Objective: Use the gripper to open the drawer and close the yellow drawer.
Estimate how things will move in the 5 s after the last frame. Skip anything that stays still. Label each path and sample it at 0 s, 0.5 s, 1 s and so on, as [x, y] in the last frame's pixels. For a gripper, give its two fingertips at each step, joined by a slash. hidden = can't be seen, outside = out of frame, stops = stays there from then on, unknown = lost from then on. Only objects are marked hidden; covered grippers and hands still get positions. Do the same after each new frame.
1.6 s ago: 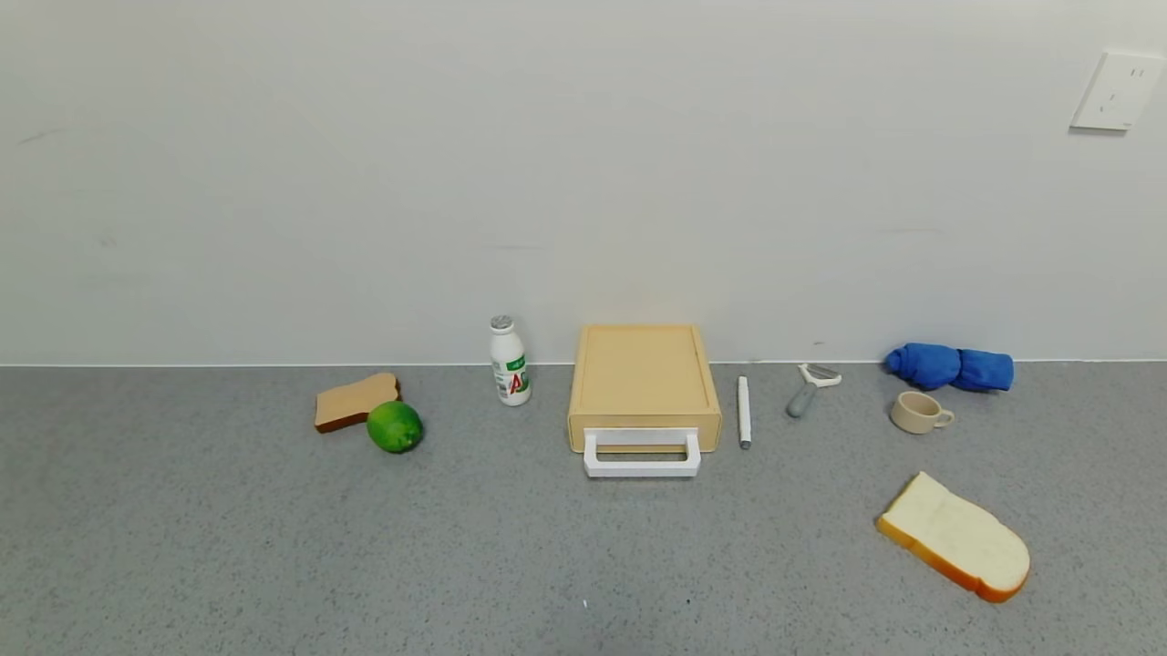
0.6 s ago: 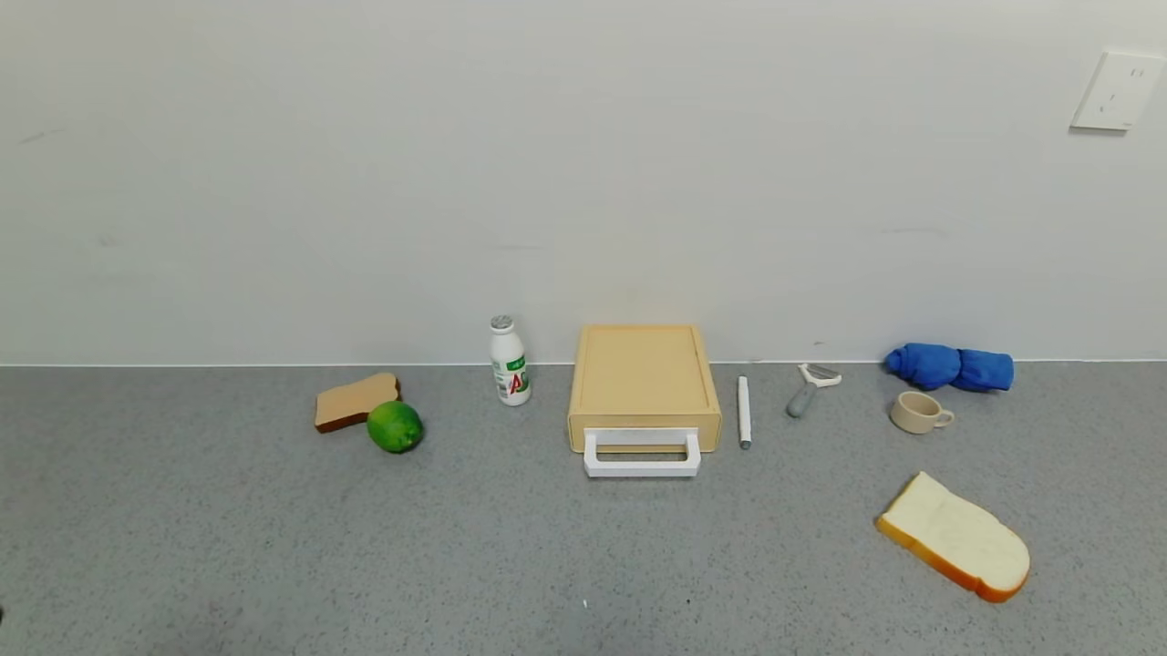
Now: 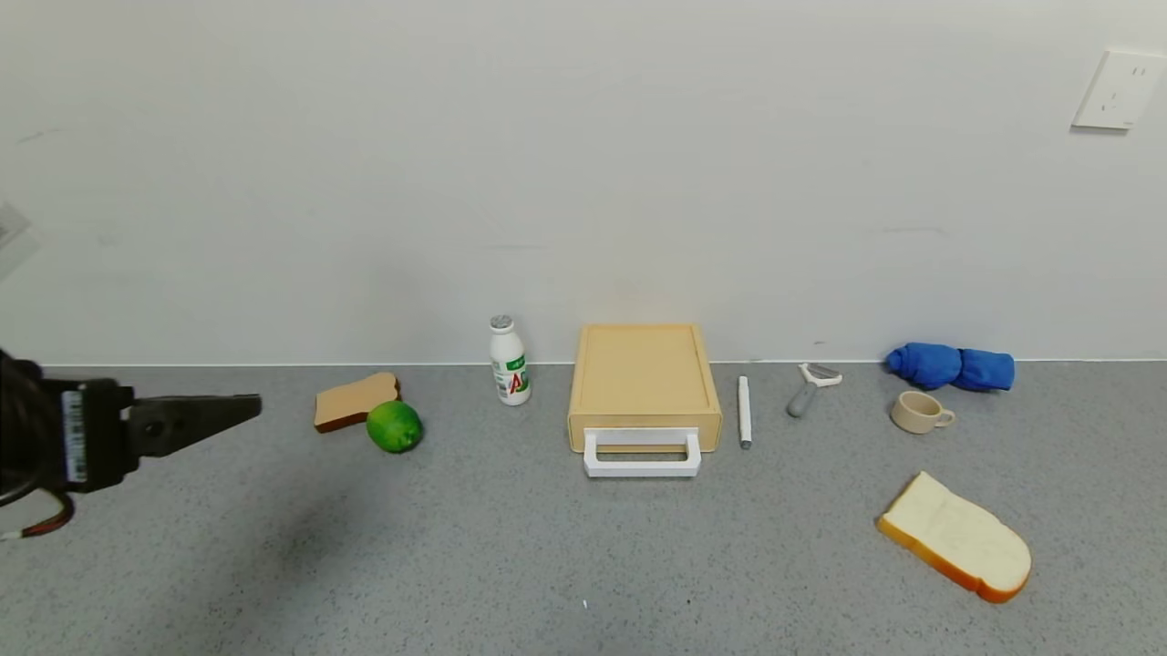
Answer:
robot's left gripper: [144, 403]/[263, 412] [357, 383]/[450, 381] [463, 406]/[552, 402] [507, 434]/[596, 426] [543, 458]/[628, 453] [555, 463]/[636, 458] [568, 456]/[645, 450] [571, 457]/[645, 452] [573, 454]/[646, 450] [575, 458]/[647, 455] [576, 467]/[649, 464]

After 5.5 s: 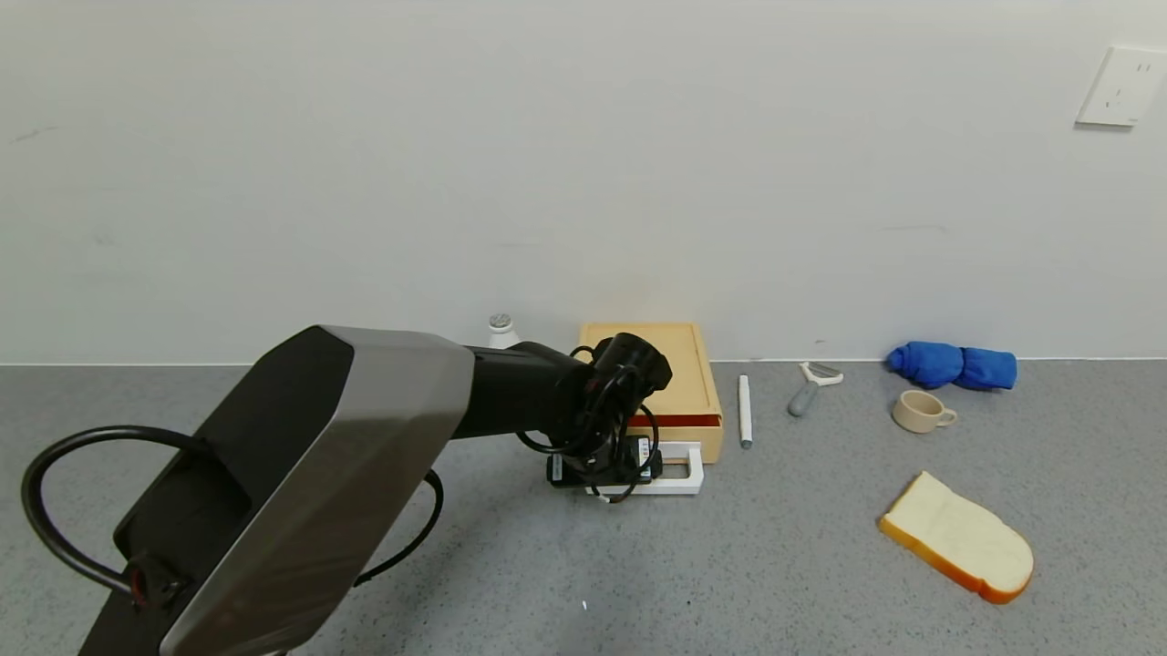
yellow drawer with white handle: [645, 408] [647, 428] [647, 447] [649, 472] [649, 484] stops
robot's left gripper: [575, 484]/[649, 483] [576, 508]/[655, 508] [571, 535]/[654, 534] [566, 567]/[654, 563] [559, 585]/[650, 579] [558, 593]/[651, 586] [540, 567]/[641, 558] [505, 529]/[615, 536] [453, 488]/[553, 487] [435, 476]/[533, 469] [438, 476]/[536, 469]

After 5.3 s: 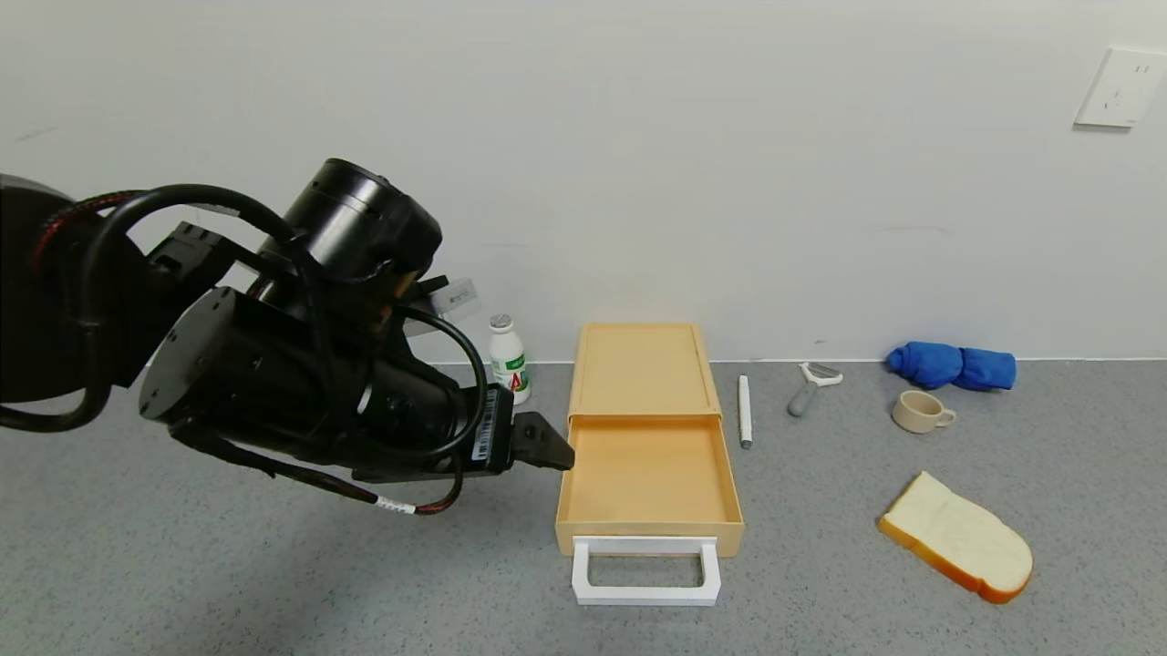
yellow drawer with white handle: [649, 490] [649, 490] [649, 490] [649, 490] [649, 490] [649, 490] [649, 490] [648, 486] [647, 477] [647, 458] [646, 437]
robot's left gripper: [470, 473]/[574, 466] [541, 502]/[653, 499] [575, 553]/[680, 553] [587, 559]/[685, 558] [595, 560]/[691, 560] [592, 556]/[685, 555] [595, 552]/[687, 551] [595, 539]/[686, 537] [593, 521]/[682, 521] [595, 501]/[681, 504] [594, 471]/[677, 475]

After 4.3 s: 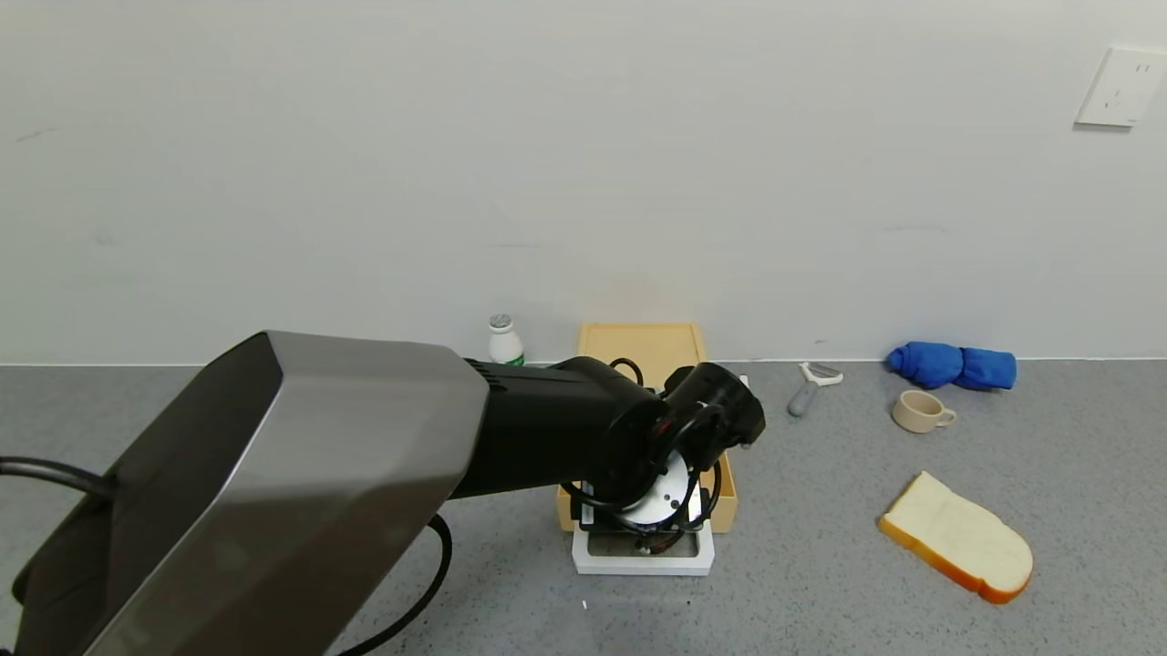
yellow drawer with white handle: [647, 468] [646, 447] [645, 425] [644, 409] [644, 401] stops
robot's left gripper: [594, 511]/[682, 512] [595, 482]/[679, 484] [597, 455]/[677, 460] [596, 437]/[673, 443] [596, 426]/[670, 431] [594, 423]/[667, 428] [570, 433]/[650, 443] [506, 414]/[602, 426] [391, 414]/[509, 428] [271, 460]/[387, 511] [25, 499]/[145, 574]

